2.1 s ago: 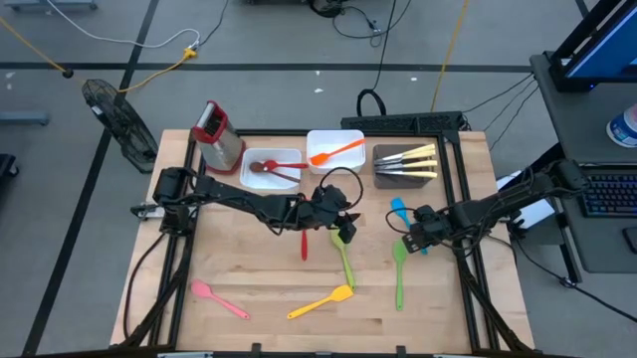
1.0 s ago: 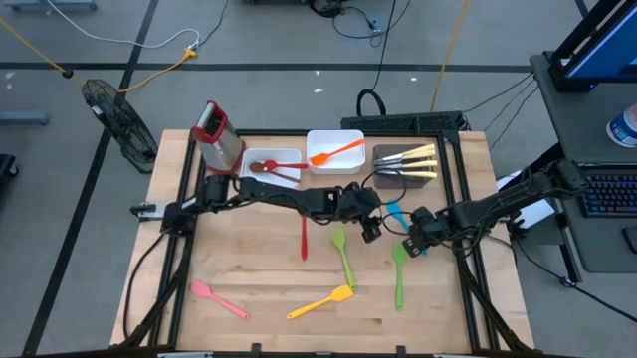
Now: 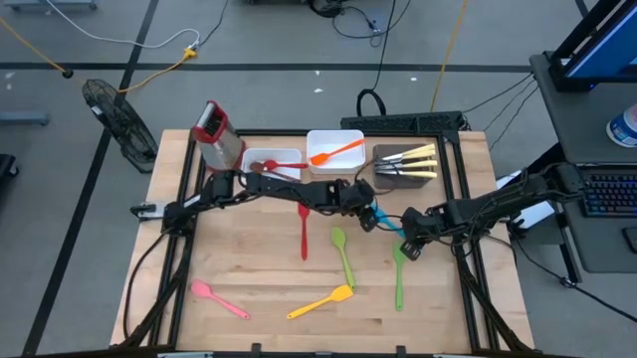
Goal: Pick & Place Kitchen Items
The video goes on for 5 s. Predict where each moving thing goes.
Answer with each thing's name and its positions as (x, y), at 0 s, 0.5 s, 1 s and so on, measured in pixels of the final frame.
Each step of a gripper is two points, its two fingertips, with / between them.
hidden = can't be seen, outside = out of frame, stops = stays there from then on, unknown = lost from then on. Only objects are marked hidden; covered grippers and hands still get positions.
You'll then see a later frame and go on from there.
robot's left gripper: (367, 200)/(375, 209) (359, 201)/(368, 209) (359, 201)/(369, 211) (360, 201)/(370, 211) (361, 204)/(371, 214) (362, 213)/(372, 222) (357, 209)/(366, 219) (356, 203)/(366, 212) (363, 211)/(372, 220) (359, 202)/(369, 211) (364, 203)/(374, 213)

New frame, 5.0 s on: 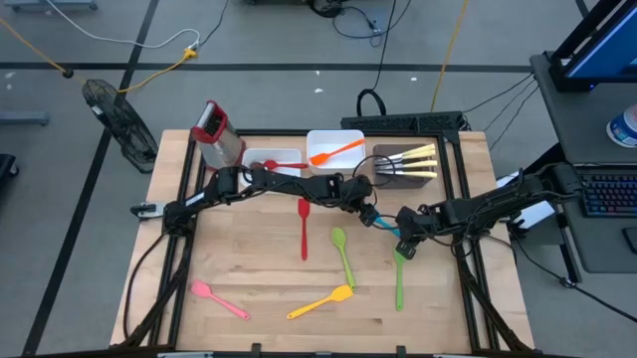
robot's left gripper: (364, 203)/(374, 213) (361, 208)/(371, 217) (359, 218)/(368, 226) (357, 221)/(363, 227) (361, 223)/(361, 224) (361, 228)/(361, 228) (367, 222)/(367, 222) (370, 222)/(370, 222) (369, 222)/(369, 222) (369, 220)/(370, 222) (358, 214)/(363, 219)
robot's right gripper: (404, 236)/(405, 235) (405, 234)/(405, 233) (404, 234)/(405, 232) (403, 234)/(404, 232) (403, 234)/(404, 232) (390, 227)/(393, 223) (381, 234)/(384, 225) (380, 235)/(383, 227) (380, 234)/(381, 233) (382, 233)/(382, 233) (387, 233)/(387, 233)

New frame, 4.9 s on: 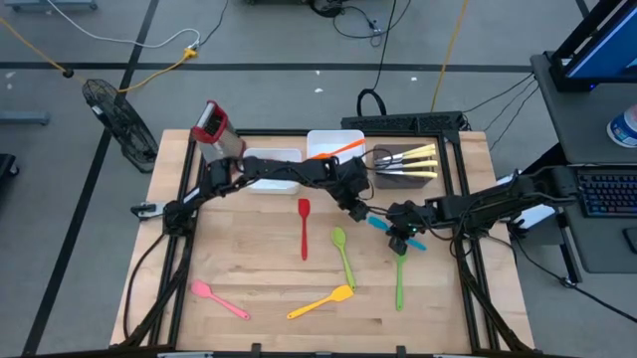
blue spatula: (396, 234) (398, 226) (382, 183) (359, 143) (352, 139) (345, 138) (338, 139) (334, 142) stops
robot's left gripper: (361, 214)/(366, 219) (361, 191)/(365, 200) (347, 161)/(351, 172) (329, 145)/(334, 156) (308, 146)/(313, 154) (306, 148)/(312, 156) (306, 149)/(311, 157) (306, 149)/(311, 158) (304, 157)/(310, 166) (307, 166)/(312, 175) (307, 184)/(312, 194)
robot's right gripper: (386, 233)/(386, 233) (386, 225)/(386, 225) (372, 182)/(372, 182) (357, 146)/(357, 146) (348, 136)/(348, 136) (334, 138)/(333, 137) (330, 142)/(328, 140) (332, 141)/(329, 136) (343, 132)/(341, 128) (359, 143)/(359, 139) (367, 173)/(367, 173)

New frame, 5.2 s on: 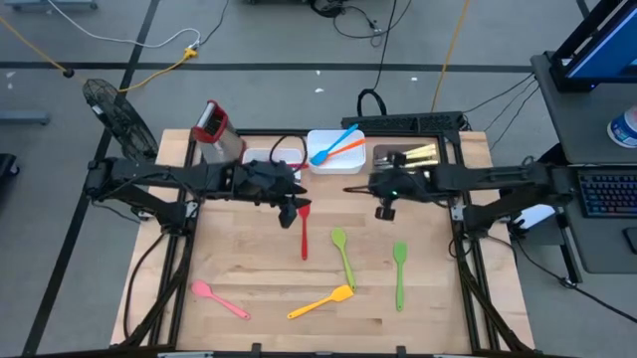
robot's left gripper: (308, 190)/(312, 200) (307, 194)/(311, 204) (306, 212)/(315, 217) (304, 219)/(314, 223) (301, 217)/(312, 220) (299, 219)/(310, 221) (302, 222)/(312, 224) (300, 218)/(310, 219) (303, 223)/(304, 223) stops
robot's right gripper: (371, 183)/(371, 183) (383, 193)/(383, 193) (394, 192)/(394, 192) (394, 192)/(394, 192) (394, 195)/(394, 195) (395, 195)/(395, 194) (405, 191)/(405, 191) stops

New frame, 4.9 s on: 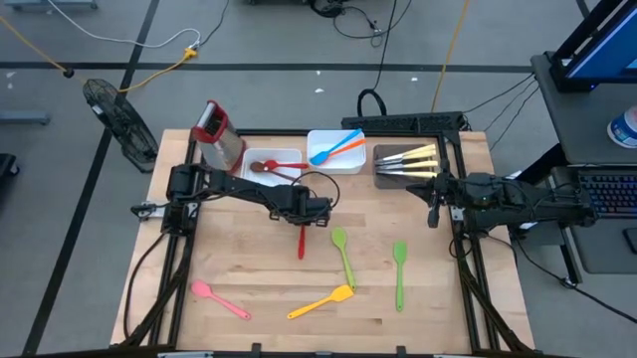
red spatula: (303, 228) (310, 232) (310, 232) (310, 233) (310, 232) (310, 232) (311, 231) (312, 230) (314, 229) (316, 225) (317, 222)
robot's left gripper: (306, 223)/(306, 223) (313, 222)/(313, 222) (313, 220)/(313, 220) (304, 247)/(309, 248) (302, 248)/(313, 251) (303, 249)/(304, 250) (305, 248)/(306, 248) (308, 244)/(309, 245) (310, 241)/(311, 241) stops

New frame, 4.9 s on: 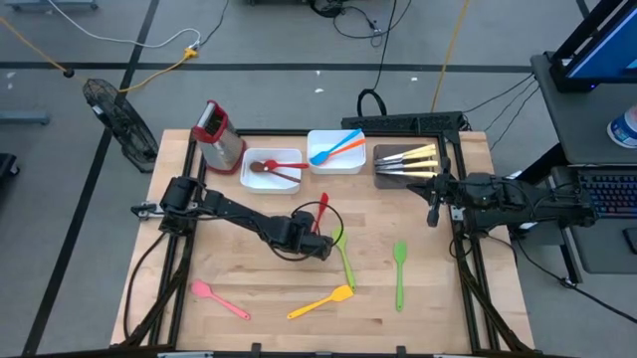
red spatula: (317, 222) (317, 222) (317, 223) (318, 223) (319, 223) (320, 224) (333, 229) stops
robot's left gripper: (313, 238)/(314, 238) (312, 237)/(314, 237) (311, 240)/(318, 243) (314, 242)/(316, 243) (315, 240)/(316, 241) (317, 241)/(318, 241) (325, 241)/(326, 241) (325, 240)/(327, 240) (326, 232)/(336, 236) (323, 230)/(332, 236) (308, 227)/(318, 233)
robot's right gripper: (406, 186)/(406, 186) (406, 186)/(406, 186) (406, 186)/(406, 185) (406, 185)/(406, 185) (406, 185)/(406, 185) (406, 184)/(406, 183) (406, 184)/(406, 183) (406, 184)/(406, 183) (406, 184)/(406, 184) (406, 185)/(406, 184) (386, 210)/(386, 210)

